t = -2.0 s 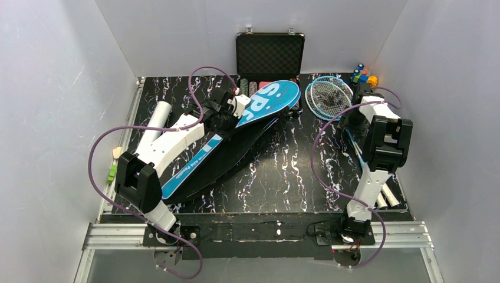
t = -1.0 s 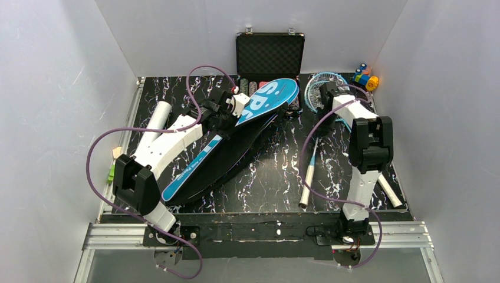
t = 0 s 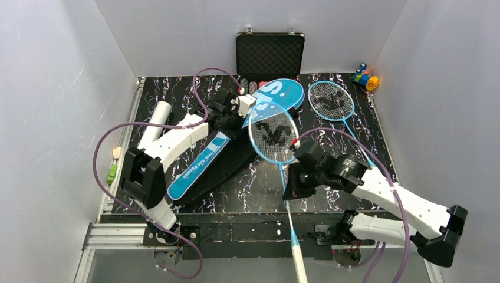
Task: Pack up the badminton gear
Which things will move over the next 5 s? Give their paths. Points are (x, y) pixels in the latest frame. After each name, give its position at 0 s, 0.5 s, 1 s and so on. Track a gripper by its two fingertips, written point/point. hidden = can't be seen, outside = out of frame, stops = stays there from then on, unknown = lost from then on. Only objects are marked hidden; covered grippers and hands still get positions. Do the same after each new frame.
blue and black racket bag: (237, 140) (238, 140) (238, 144) (238, 149) (236, 155) (234, 158) (234, 155) (233, 153) (233, 156) (234, 160) (234, 160)
blue badminton racket: (286, 195) (276, 210) (274, 206) (276, 203) (265, 197) (258, 196) (255, 184) (247, 173) (242, 169) (235, 179) (234, 183)
robot's left gripper: (238, 134)/(238, 134) (238, 133)/(238, 133) (240, 133)/(240, 133) (244, 139)/(244, 139) (245, 143)/(245, 143) (244, 146)/(244, 146) (244, 147)/(244, 147) (242, 146)/(242, 146) (241, 150)/(241, 150) (240, 152)/(240, 152) (239, 155)/(239, 155)
robot's right gripper: (284, 198)/(285, 198) (281, 226)/(282, 226) (274, 221)/(275, 221) (275, 212)/(276, 212) (263, 198)/(264, 198) (254, 194)/(255, 194) (251, 172)/(252, 172) (243, 160)/(244, 160) (238, 155)/(243, 156) (250, 165)/(258, 167) (258, 184)/(267, 186)

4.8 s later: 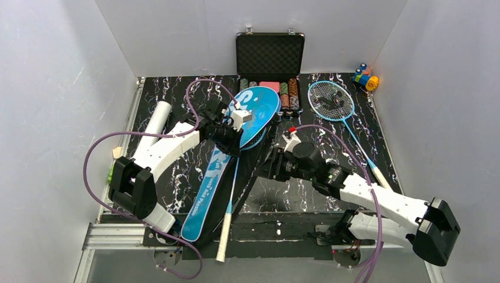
blue badminton racket: (359, 143) (359, 143) (359, 143) (359, 143) (359, 143) (359, 143) (359, 143) (359, 143) (352, 145) (340, 148) (328, 153)
robot's left gripper: (239, 155)/(239, 155) (239, 155)/(239, 155) (236, 154)/(237, 154) (234, 152)/(234, 152) (234, 152)/(234, 152) (233, 151)/(233, 151) (232, 151)/(232, 151) (232, 151)/(232, 151) (232, 151)/(232, 151) stops
robot's right gripper: (253, 172)/(262, 174) (273, 165)/(284, 169) (324, 131)/(337, 140) (350, 131)/(363, 142) (347, 138)/(358, 147) (331, 137)/(343, 145) (349, 126)/(361, 132) (347, 129)/(359, 135) (343, 134)/(353, 139) (328, 143)/(335, 147) (331, 148)/(331, 148)

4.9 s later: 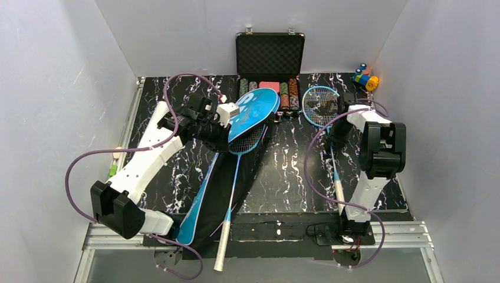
blue badminton racket: (234, 189) (233, 188) (232, 187) (231, 184) (231, 179) (230, 179) (229, 180) (228, 181) (228, 182) (234, 185) (234, 186)
blue badminton racket: (332, 150) (319, 161) (306, 172) (292, 189) (277, 211) (260, 206) (253, 193) (242, 175) (236, 172) (237, 180) (237, 180)
robot's right gripper: (329, 147)/(335, 149) (331, 146)/(331, 146) (312, 147)/(312, 147) (287, 199)/(287, 199) (278, 223)/(278, 223) (258, 210)/(258, 210) (246, 178)/(246, 178) (237, 163)/(237, 163) (227, 162)/(234, 163) (242, 158)/(249, 160) (245, 159)/(253, 162)

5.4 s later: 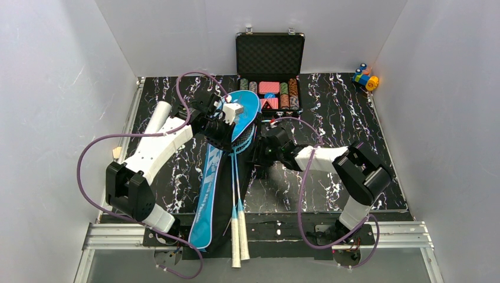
blue and black racket bag: (225, 167) (224, 167) (232, 161) (232, 163) (232, 163) (233, 162) (234, 165) (238, 166) stops
blue badminton racket: (234, 188) (232, 189) (227, 177) (225, 182) (225, 181) stops
blue badminton racket: (237, 181) (237, 184) (229, 175) stops
robot's left gripper: (231, 150)/(231, 150) (230, 151)/(230, 151) (232, 151)/(235, 153) (235, 156)/(239, 159) (231, 159)/(239, 167) (233, 160)/(241, 170) (235, 166)/(235, 166) stops
robot's right gripper: (245, 159)/(252, 162) (245, 163)/(245, 163) (243, 146)/(243, 146) (242, 152)/(242, 152) (241, 149)/(241, 149) (239, 147)/(239, 147) (240, 149)/(241, 150) (257, 122)/(266, 131) (264, 112)/(272, 122) (256, 120)/(265, 129) (262, 119)/(272, 128)

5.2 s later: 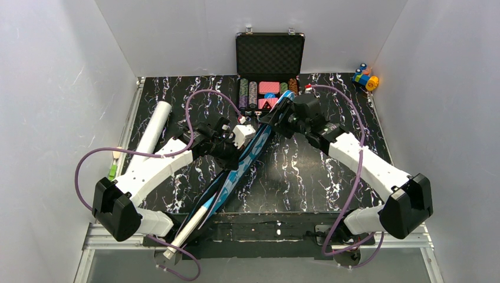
robot's right gripper: (262, 118)/(273, 127) (269, 108)/(280, 117) (273, 108)/(279, 113) (274, 113)/(276, 115) (270, 113)/(275, 118) (269, 117)/(272, 119) (271, 119)/(271, 119) (268, 124)/(268, 124) (262, 131)/(264, 133) (269, 130)/(274, 137) (273, 128)/(277, 134)

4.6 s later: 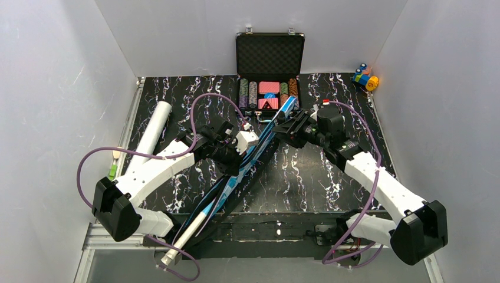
blue and black racket bag: (237, 172) (237, 172) (237, 172) (237, 172) (237, 172) (237, 171) (238, 170) (241, 170) (242, 171) (243, 170) (246, 157)
blue badminton racket: (224, 185) (224, 185) (224, 185) (224, 185) (224, 185) (224, 183) (226, 182) (229, 183) (231, 184) (232, 183) (235, 170)
blue badminton racket: (226, 183) (226, 183) (226, 183) (226, 183) (226, 183) (226, 181) (228, 180) (230, 181) (232, 181) (233, 181) (237, 168)
robot's left gripper: (237, 173)/(237, 173) (237, 173)/(237, 173) (237, 173)/(237, 173) (237, 173)/(237, 173) (237, 173)/(237, 174) (237, 173)/(237, 173) (239, 156)/(244, 162) (248, 138)/(252, 140) (257, 149)/(261, 152) (258, 151)/(258, 151) (254, 132)/(254, 132)
robot's right gripper: (273, 128)/(277, 134) (273, 124)/(277, 130) (275, 120)/(278, 125) (276, 122)/(276, 122) (271, 128)/(271, 128) (253, 148)/(253, 148) (245, 160)/(245, 160) (245, 162)/(245, 162) (245, 162)/(245, 162) (246, 162)/(246, 162) (246, 150)/(246, 150)

